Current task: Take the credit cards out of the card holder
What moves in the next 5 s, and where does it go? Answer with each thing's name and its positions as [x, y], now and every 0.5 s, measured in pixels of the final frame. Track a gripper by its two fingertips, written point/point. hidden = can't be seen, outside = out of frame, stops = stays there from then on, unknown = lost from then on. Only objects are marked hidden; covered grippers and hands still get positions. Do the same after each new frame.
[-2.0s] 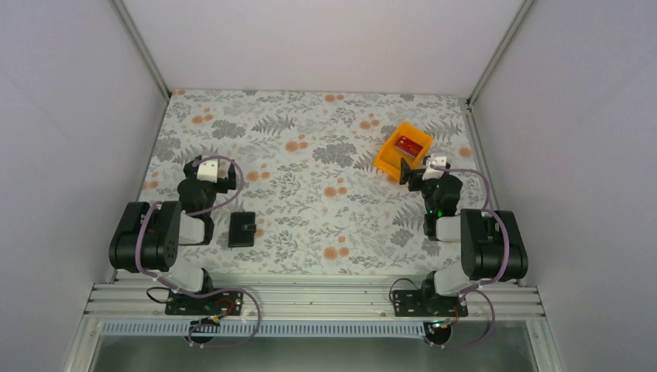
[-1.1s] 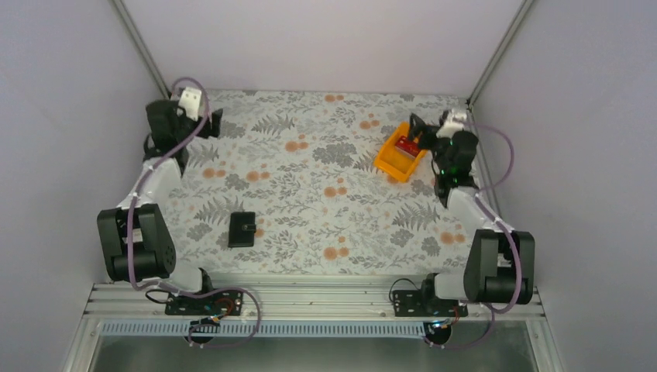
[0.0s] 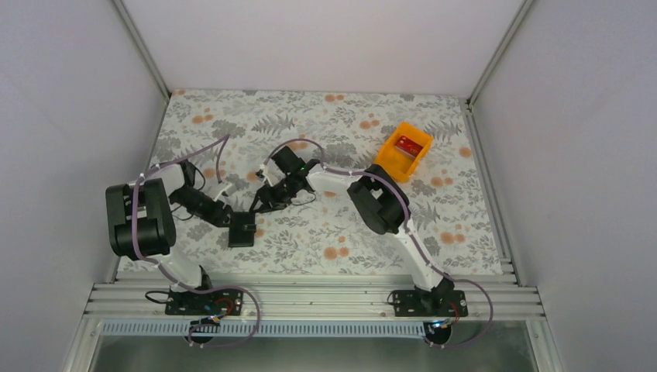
black card holder: [242, 229] [239, 232] [237, 234] [241, 222] [248, 204] [254, 202] [255, 189] [259, 183] [256, 156] [259, 159] [262, 163]
robot's left gripper: [228, 220]/[238, 225] [230, 223]/[237, 226] [230, 222]/[239, 226] [228, 201]/[237, 208] [235, 194]/[241, 205] [236, 177]/[238, 197] [252, 172]/[252, 187] [255, 176]/[255, 180] [250, 149]/[250, 153] [253, 151]/[254, 155] [256, 154]/[257, 157]
robot's right gripper: [251, 213]/[259, 212] [250, 219]/[254, 220] [249, 220]/[250, 220] [249, 210]/[249, 210] [249, 200]/[249, 199] [255, 193]/[256, 192] [258, 180]/[259, 179] [273, 172]/[278, 157] [271, 172]/[278, 149] [263, 172]/[264, 149] [261, 151]/[262, 148]

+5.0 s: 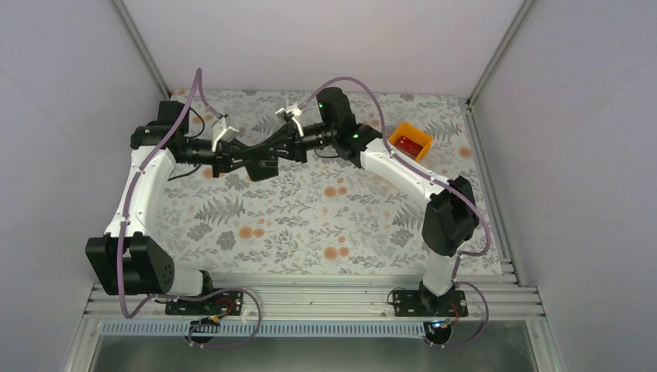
black card holder: [262, 163] [266, 158] [265, 150] [253, 131] [248, 129] [247, 127] [259, 135] [270, 144] [281, 153] [284, 155] [285, 158]
robot's left gripper: [256, 154]/[257, 157] [257, 154]/[259, 167] [259, 156]/[259, 159] [246, 138]/[248, 139] [243, 137]/[246, 138] [243, 134]/[245, 135] [250, 141]/[252, 142] [259, 149]/[261, 151] [273, 158]/[273, 161] [274, 161]/[274, 164] [276, 162]/[276, 165]
robot's right gripper: [261, 151]/[262, 148] [268, 146]/[268, 143] [268, 141]/[269, 133] [270, 123]/[283, 117] [250, 131]/[259, 128] [255, 127]/[257, 126] [304, 131]/[305, 131] [298, 140]/[305, 126] [293, 147]/[294, 133] [299, 159]/[299, 142] [300, 152]/[300, 139]

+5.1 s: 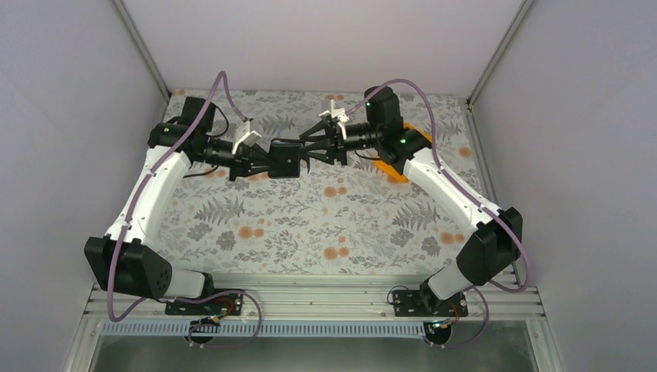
black card holder: [285, 158] [286, 159] [286, 160] [286, 160] [286, 160] [286, 159] [281, 148] [275, 140] [267, 138] [263, 142] [272, 135]
robot's left gripper: [276, 162]/[276, 166] [277, 163]/[277, 166] [276, 164]/[276, 167] [277, 164]/[277, 168] [276, 164]/[277, 167] [277, 164]/[277, 167] [257, 137]/[275, 160] [259, 138]/[279, 157] [236, 128]/[260, 146] [236, 132]/[251, 146] [224, 120]/[241, 137]
robot's right gripper: [300, 151]/[301, 138] [306, 155]/[306, 135] [302, 156]/[302, 141] [302, 156]/[303, 138] [300, 155]/[301, 137] [293, 158]/[293, 155] [296, 131]/[298, 130] [278, 134]/[281, 133] [278, 136]/[280, 135] [276, 142]/[278, 141] [290, 135]/[293, 133]

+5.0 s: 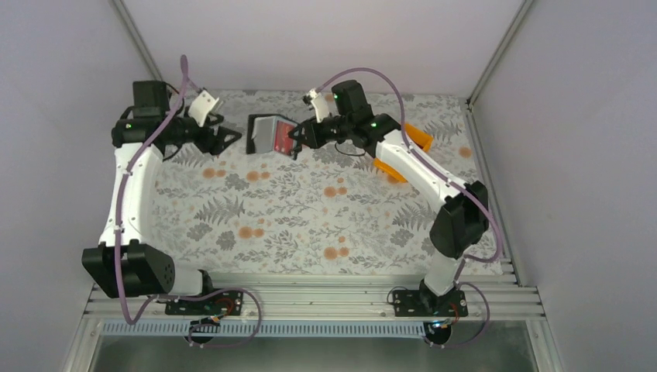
black card holder: [272, 135] [288, 129] [282, 129] [276, 129] [274, 135] [274, 144] [275, 157] [275, 171] [277, 184] [279, 171] [278, 152]
red credit card: [285, 138] [300, 134] [292, 134] [284, 134] [283, 139] [283, 147] [285, 159] [287, 170] [289, 182] [290, 171] [290, 154]
robot's left gripper: [223, 119]/[241, 136] [275, 128]/[280, 139] [280, 137]/[285, 143] [265, 129]/[272, 135] [272, 135]/[275, 141] [273, 136]/[277, 143] [276, 136]/[276, 138] [276, 156]/[276, 157] [275, 180]/[275, 181] [277, 172]/[279, 177] [279, 149]/[280, 155]
robot's right gripper: [291, 134]/[293, 133] [301, 128]/[304, 127] [288, 133]/[291, 132] [287, 131]/[290, 130] [286, 138]/[287, 136] [288, 141]/[289, 138] [288, 139]/[290, 136] [288, 152]/[290, 150] [290, 177]/[291, 175] [290, 165]/[291, 164] [290, 146]/[291, 145]

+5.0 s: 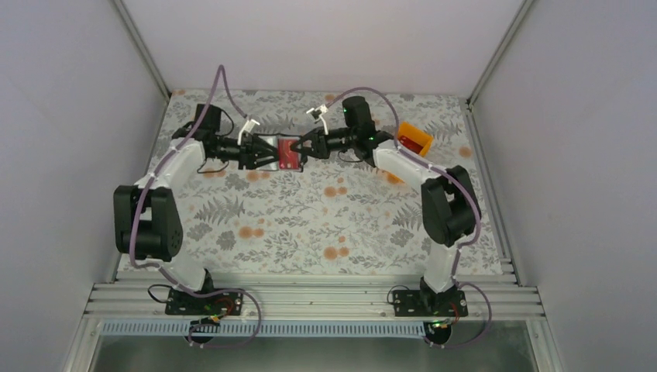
black card holder: [278, 152] [280, 154] [282, 155] [286, 175] [294, 182] [298, 163] [297, 160] [291, 159] [285, 157] [296, 155] [299, 150]
red credit card: [289, 154] [291, 155] [293, 156] [297, 172] [303, 180] [308, 160] [308, 157] [304, 156] [299, 154] [312, 150] [315, 146]
robot's left gripper: [279, 151]/[280, 157] [284, 130]/[287, 140] [287, 134]/[287, 135] [288, 179]/[288, 179] [289, 184]/[290, 185] [271, 161]/[283, 174] [281, 158]/[284, 166] [282, 163]/[282, 163] [281, 160]/[281, 162] [293, 160]/[293, 161] [294, 155]/[293, 157]
robot's right gripper: [290, 149]/[291, 147] [294, 127]/[295, 125] [295, 130]/[296, 129] [290, 169]/[293, 167] [300, 179]/[302, 179] [306, 152]/[307, 151] [306, 149]/[306, 148] [307, 144]/[312, 136] [315, 154]/[318, 141] [312, 158]/[308, 142] [312, 156]/[310, 154]

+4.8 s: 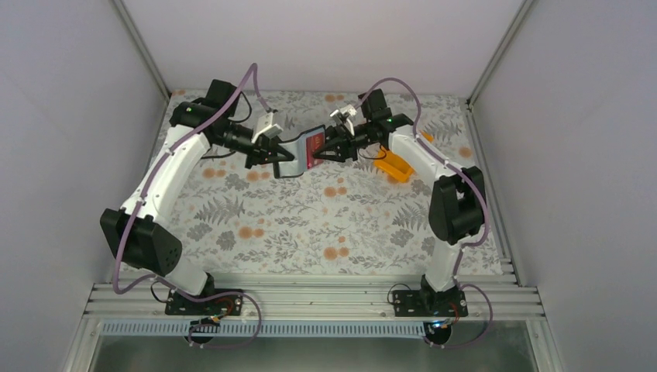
black card holder: [300, 152] [298, 146] [305, 128] [299, 127] [293, 127] [293, 127] [292, 125] [292, 125] [291, 136] [290, 169] [291, 184]
red credit card: [316, 147] [313, 145] [319, 129] [310, 128] [303, 129] [303, 129] [304, 127] [305, 127] [303, 137] [302, 168] [300, 183]
robot's left gripper: [294, 156]/[294, 157] [290, 145]/[291, 151] [244, 103]/[257, 116] [294, 132]/[298, 140] [290, 128]/[295, 134] [292, 129]/[295, 135] [294, 125]/[295, 132] [295, 126]/[296, 129] [293, 134]/[293, 134] [294, 167]/[294, 168] [292, 180]/[292, 180]
robot's right gripper: [313, 156]/[310, 150] [310, 151]/[310, 148] [315, 133]/[317, 133] [307, 133]/[309, 132] [299, 134]/[301, 133] [298, 134]/[299, 133] [298, 130]/[300, 128] [298, 131]/[300, 129] [299, 138]/[300, 136] [297, 174]/[300, 172] [303, 186]/[306, 186]

